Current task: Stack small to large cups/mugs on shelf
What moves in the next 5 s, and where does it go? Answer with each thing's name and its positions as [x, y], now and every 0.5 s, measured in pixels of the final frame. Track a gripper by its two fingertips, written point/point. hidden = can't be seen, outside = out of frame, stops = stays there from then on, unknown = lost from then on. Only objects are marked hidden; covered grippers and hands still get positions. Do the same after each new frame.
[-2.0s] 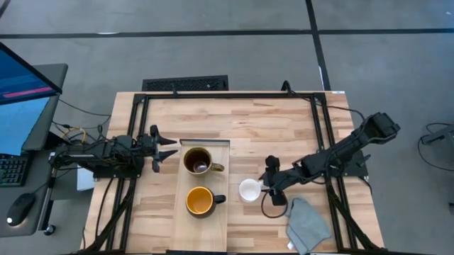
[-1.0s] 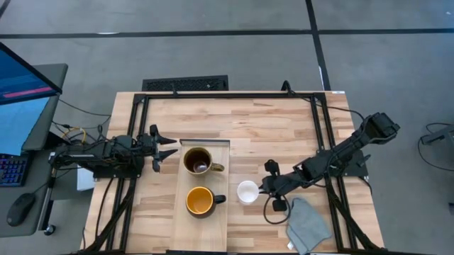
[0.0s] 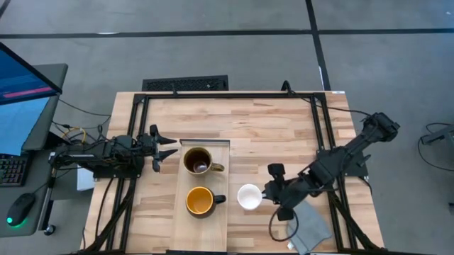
small white cup: [250, 197] [250, 206] [241, 217] [227, 229] [214, 235] [208, 236] [203, 236] [201, 239] [196, 235] stops
robot's right gripper: [262, 198]/[262, 195] [263, 208]/[262, 203] [258, 215]/[257, 210] [242, 226]/[241, 222] [224, 232]/[222, 227] [216, 233]/[216, 229] [214, 238]/[214, 233] [215, 242]/[214, 236] [214, 242]/[213, 233] [216, 242]/[214, 231] [218, 239]/[217, 228]

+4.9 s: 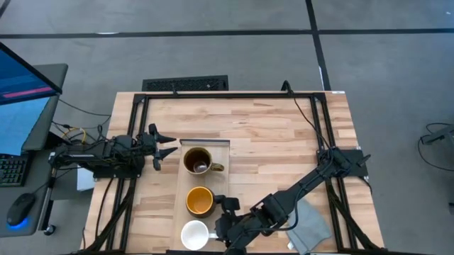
robot's right gripper: [217, 240]/[215, 229] [219, 238]/[218, 227] [220, 241]/[219, 230] [220, 241]/[218, 231] [219, 239]/[219, 233] [220, 238]/[220, 233] [223, 239]/[222, 234] [223, 239]/[222, 234] [223, 239]/[222, 234] [223, 241]/[221, 231] [229, 236]/[228, 224]

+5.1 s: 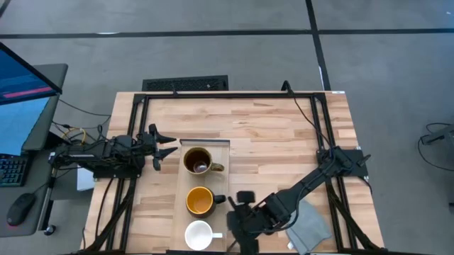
robot's right gripper: [235, 231]/[235, 219] [263, 192]/[265, 181] [281, 157]/[286, 145] [283, 137]/[290, 128] [267, 136]/[271, 126] [276, 134]/[279, 125] [283, 136]/[285, 127] stops

